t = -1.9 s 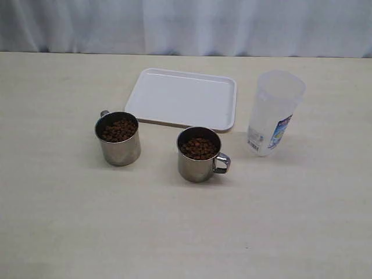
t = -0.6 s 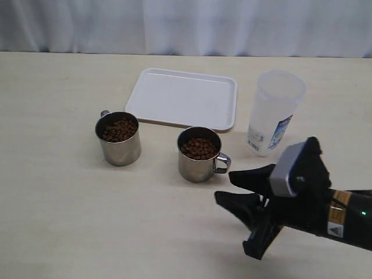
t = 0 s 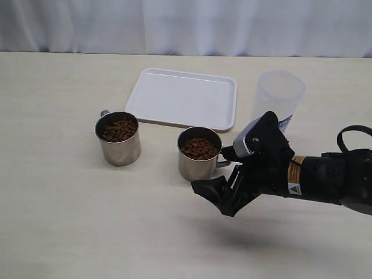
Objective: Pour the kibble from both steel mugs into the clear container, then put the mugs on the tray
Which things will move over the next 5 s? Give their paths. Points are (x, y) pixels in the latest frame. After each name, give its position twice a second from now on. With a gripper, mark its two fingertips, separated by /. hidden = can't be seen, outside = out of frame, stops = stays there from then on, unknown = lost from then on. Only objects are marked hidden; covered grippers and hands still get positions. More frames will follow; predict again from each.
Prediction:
steel mug: (200, 155) (199, 155) (198, 155) (198, 154) (198, 153) (198, 152) (197, 154) (195, 128) (237, 93) (275, 127) (297, 108)
robot's right gripper: (194, 184)/(215, 158) (191, 179)/(211, 155) (199, 171)/(216, 146) (196, 165)/(211, 138) (186, 166)/(197, 139) (183, 165)/(194, 137) (182, 165)/(190, 139) (175, 142)/(181, 112) (210, 105)/(228, 72) (244, 135)/(269, 103) (276, 120)/(308, 96)

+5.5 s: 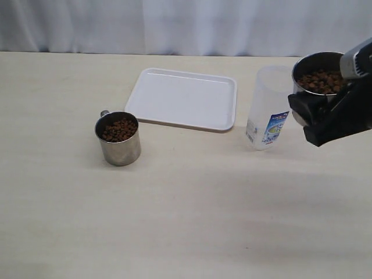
steel mug: (320, 89) (330, 85) (338, 42) (327, 44) (324, 45) (321, 47) (316, 44) (315, 43) (314, 41) (312, 40) (312, 37)
robot's right gripper: (296, 93)/(332, 69) (306, 89)/(342, 64) (321, 53)/(357, 22) (311, 59)/(336, 25) (310, 61)/(332, 27) (309, 65)/(325, 29) (304, 62)/(315, 25) (308, 63)/(310, 26) (306, 59)/(307, 22) (307, 59)/(302, 23) (308, 55)/(302, 19)

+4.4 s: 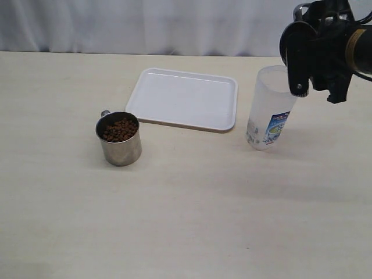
steel mug: (312, 40) (312, 37) (312, 37) (312, 32) (307, 37) (306, 38) (300, 34) (302, 34) (303, 35) (299, 34) (291, 34)
robot's right gripper: (307, 59)/(303, 23) (308, 55)/(302, 19) (309, 54)/(301, 18) (310, 46)/(301, 10) (306, 54)/(295, 22) (306, 54)/(293, 22) (300, 51)/(285, 20) (303, 50)/(286, 20) (306, 51)/(287, 22) (302, 52)/(280, 25) (295, 50)/(269, 26)

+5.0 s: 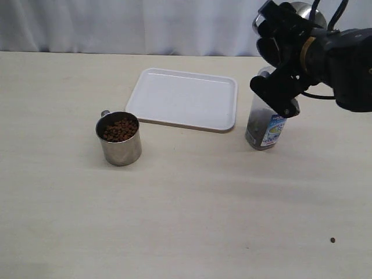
steel mug: (291, 34) (294, 33) (295, 29) (296, 35) (298, 40) (336, 55) (319, 119) (252, 146) (225, 157) (210, 161) (201, 159)
clear plastic container: (273, 108) (273, 108) (273, 108) (273, 108) (273, 108) (273, 108) (273, 108) (264, 101) stops
robot's right gripper: (295, 50)/(269, 26) (302, 45)/(273, 26) (305, 41)/(274, 23) (312, 40)/(284, 16) (303, 59)/(291, 23) (333, 56)/(361, 28) (309, 119)/(326, 101) (239, 163)/(245, 140) (220, 171)/(226, 149) (193, 183)/(197, 156) (189, 175)/(195, 150)

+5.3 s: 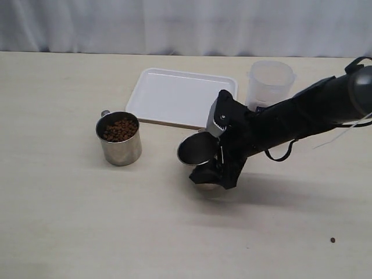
robot's right gripper: (191, 179)/(196, 153) (195, 179)/(200, 150) (202, 124)/(215, 109) (314, 104)/(317, 103) outside outside outside outside outside outside outside

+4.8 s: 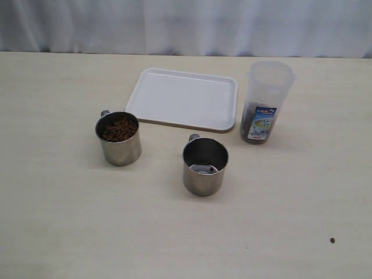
steel mug: (119, 138) (119, 138) (119, 138) (119, 138) (119, 138) (119, 138) (119, 138) (119, 138) (119, 138) (123, 138) (126, 138)
robot's left gripper: outside outside outside outside outside outside (48, 149)/(58, 156) (77, 145)/(103, 169) (100, 133)/(123, 155) (129, 131)/(145, 157) (133, 130)/(148, 156)

